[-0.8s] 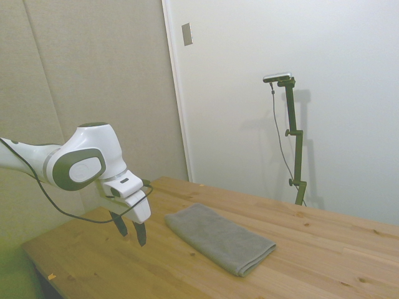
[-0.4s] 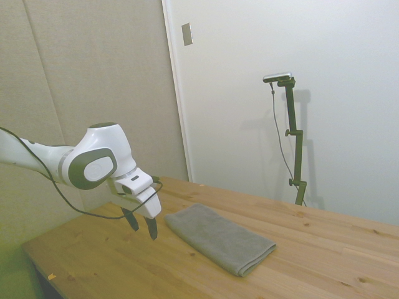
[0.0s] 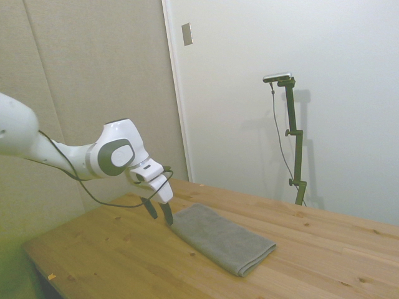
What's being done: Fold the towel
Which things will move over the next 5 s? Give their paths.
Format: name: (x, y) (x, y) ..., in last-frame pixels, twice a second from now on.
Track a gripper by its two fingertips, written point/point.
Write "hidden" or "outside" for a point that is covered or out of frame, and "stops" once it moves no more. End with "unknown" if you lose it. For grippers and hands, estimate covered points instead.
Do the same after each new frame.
gripper: (174, 221)/(160, 215) (187, 206)/(177, 202) (186, 208)/(179, 206) (187, 208)/(180, 207) (188, 211)/(180, 211) (192, 211)/(183, 214) (195, 213)/(186, 216) (195, 217)/(187, 220) (193, 220)/(189, 221) (191, 215)/(190, 215) (191, 201)/(190, 201)

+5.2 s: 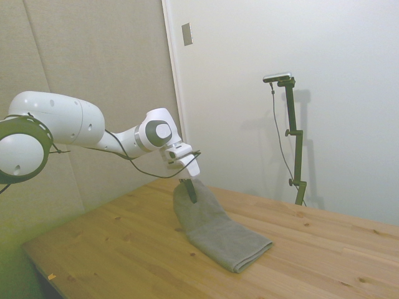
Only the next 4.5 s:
gray towel: (216, 229) (217, 229) (218, 232) (223, 235) (228, 237) (232, 241) (235, 244) stops
gripper: (194, 200)/(194, 200) (196, 198)/(196, 197) (202, 207)/(202, 207) (212, 216)/(211, 216) (222, 221)/(222, 221) (230, 226)/(229, 225) (230, 224)/(230, 224) (227, 208)/(219, 201) (192, 202)/(180, 196) (151, 200)/(137, 196)

